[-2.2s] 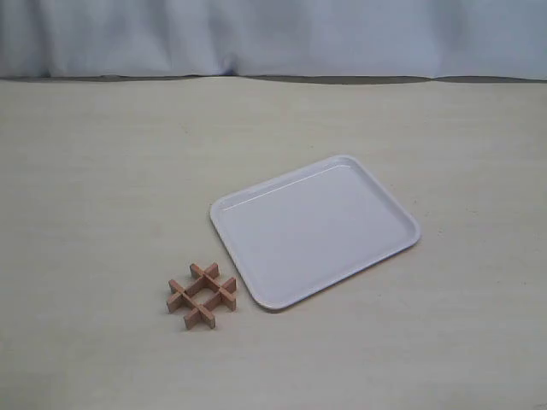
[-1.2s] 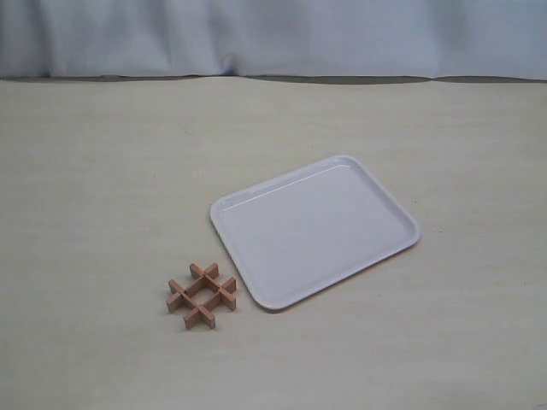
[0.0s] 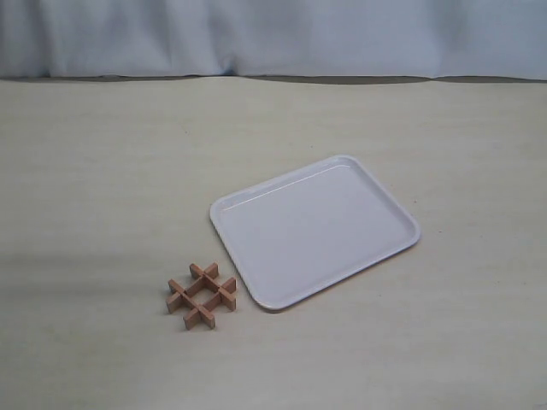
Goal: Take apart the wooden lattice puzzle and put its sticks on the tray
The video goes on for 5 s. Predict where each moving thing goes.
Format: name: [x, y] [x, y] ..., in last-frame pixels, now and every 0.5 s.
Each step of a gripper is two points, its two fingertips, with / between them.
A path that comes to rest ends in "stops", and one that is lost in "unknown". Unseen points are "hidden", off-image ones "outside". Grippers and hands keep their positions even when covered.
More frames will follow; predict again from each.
notched wooden stick: [214, 286] [214, 286] [214, 286] [214, 286] [214, 286] [214, 286] [214, 286] [214, 286] [212, 287] [203, 275] [192, 266]
notched wooden stick: [191, 304] [191, 304] [191, 304] [191, 304] [191, 304] [191, 304] [191, 304] [192, 306] [190, 309] [182, 298] [172, 289]
notched wooden stick: [193, 288] [193, 288] [193, 288] [193, 288] [193, 288] [193, 288] [193, 288] [193, 289] [191, 291] [183, 279] [172, 272]
notched wooden stick: [210, 303] [210, 303] [210, 303] [210, 303] [210, 303] [210, 303] [210, 303] [210, 304] [209, 305] [201, 294] [191, 286]
robot's left gripper: outside [44, 110]/[44, 110] [153, 239]/[153, 239] [165, 259]/[164, 262] [191, 246]/[184, 257] [191, 256]/[182, 266] [195, 258]/[186, 268] [196, 267]/[187, 276] [197, 269]/[190, 277] [191, 263]/[188, 267] [172, 249]/[169, 253]

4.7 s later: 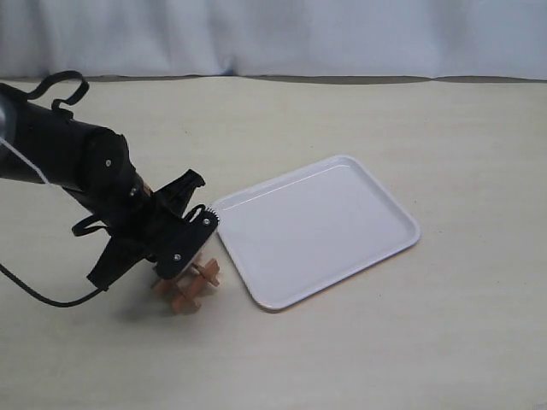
notched wooden stick: [197, 266] [188, 266] [185, 272] [214, 214] [286, 199] [315, 203] [315, 220] stops
notched wooden stick: [178, 290] [168, 289] [168, 296] stops
notched wooden stick: [178, 272] [168, 272] [169, 278] stops
notched wooden stick: [196, 286] [187, 285] [185, 295] stops
robot's left gripper: [178, 253]/[174, 257] [170, 254]/[167, 258] [166, 259]/[163, 263] [191, 211]/[189, 215] [283, 186]/[282, 190] [295, 164]/[290, 192] [203, 52]/[218, 75] [279, 118]/[279, 118] [146, 229]/[145, 229] [124, 261]/[124, 261] [160, 251]/[147, 264]

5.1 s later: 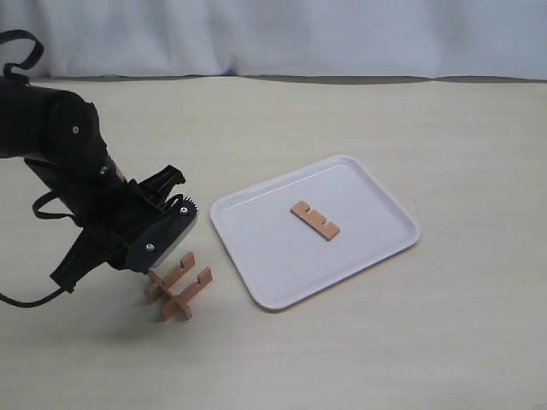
notched wooden stick: [169, 295] [169, 295] [171, 297] [173, 299] [175, 301] [178, 285] [180, 270] [270, 153] [310, 181] [316, 203] [316, 203]
notched wooden stick: [170, 278] [170, 278] [172, 279] [175, 280] [177, 282] [179, 279] stops
robot's left gripper: [162, 251]/[144, 270] [163, 266]/[144, 286] [148, 271]/[148, 271] [151, 273]/[151, 273] [162, 271]/[142, 290] [169, 280]/[163, 286] [166, 249]/[163, 253] [248, 135]/[249, 139] [290, 183]/[294, 197] [290, 114]/[304, 143] [167, 174]/[182, 201]

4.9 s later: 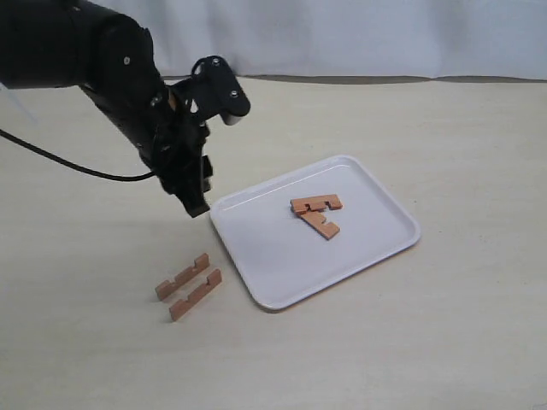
notched wooden stick: [316, 203] [316, 203] [316, 203] [316, 203] [316, 203] [316, 203] [319, 203] [322, 194] stops
notched wooden stick: [182, 277] [182, 277] [182, 277] [182, 278] [154, 251] [227, 171] [285, 207] [290, 243] [289, 250] stops
robot's left gripper: [191, 166]/[203, 194] [166, 201]/[187, 223] [184, 234]/[203, 256] [188, 256]/[205, 277] [174, 249]/[176, 252] [245, 158]/[248, 160] [309, 173]/[313, 178] [274, 170]/[292, 199] [193, 254]/[209, 281] [183, 254]/[201, 283] [201, 271]/[221, 299]

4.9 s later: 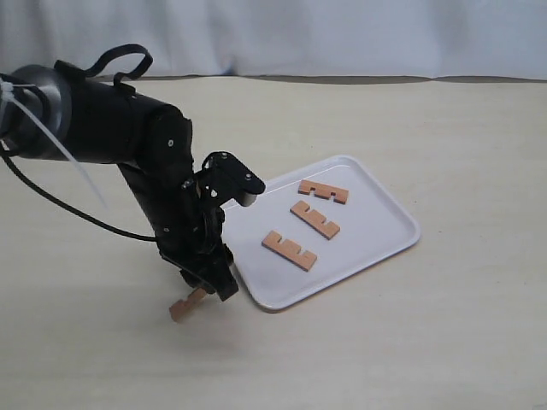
notched wooden stick: [196, 296] [181, 266] [226, 190] [284, 126] [332, 178] [351, 205] stops
robot's left gripper: [199, 264]/[219, 292] [187, 280]/[189, 283] [247, 189]/[249, 192] [289, 115]/[292, 117] [336, 148]/[356, 169] [271, 195]/[271, 195] [122, 139]/[122, 139] [88, 96]/[88, 96] outside outside outside

